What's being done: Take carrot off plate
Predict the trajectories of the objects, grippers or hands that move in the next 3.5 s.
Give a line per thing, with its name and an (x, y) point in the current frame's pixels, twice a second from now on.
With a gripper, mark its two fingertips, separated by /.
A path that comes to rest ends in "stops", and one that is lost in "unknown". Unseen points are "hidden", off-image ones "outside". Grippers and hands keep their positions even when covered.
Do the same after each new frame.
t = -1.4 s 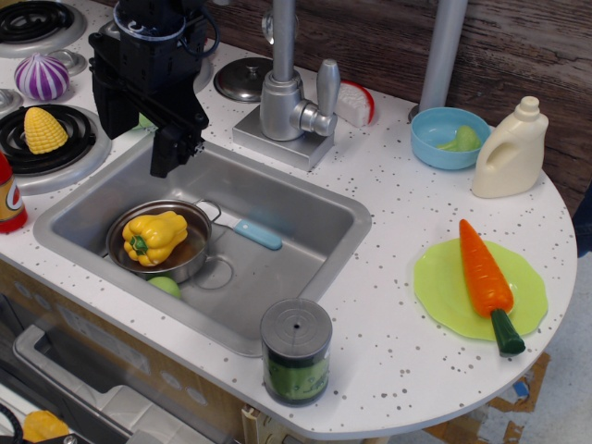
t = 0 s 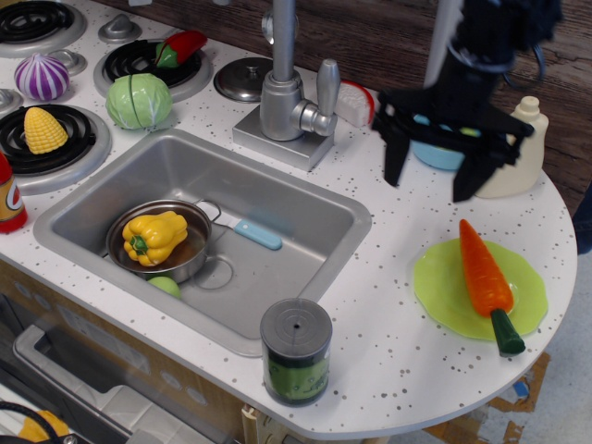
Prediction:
orange toy carrot with green stem: (487, 285) (487, 285) (481, 290) (483, 294) (467, 290) (451, 281) (423, 295) (395, 309)
black robot gripper: (392, 185)/(460, 200) (425, 238)/(491, 247) (439, 274)/(505, 278) (449, 283)/(504, 286) (437, 281)/(487, 283) (420, 271)/(468, 271) (391, 285)/(439, 283) (361, 304)/(415, 299)

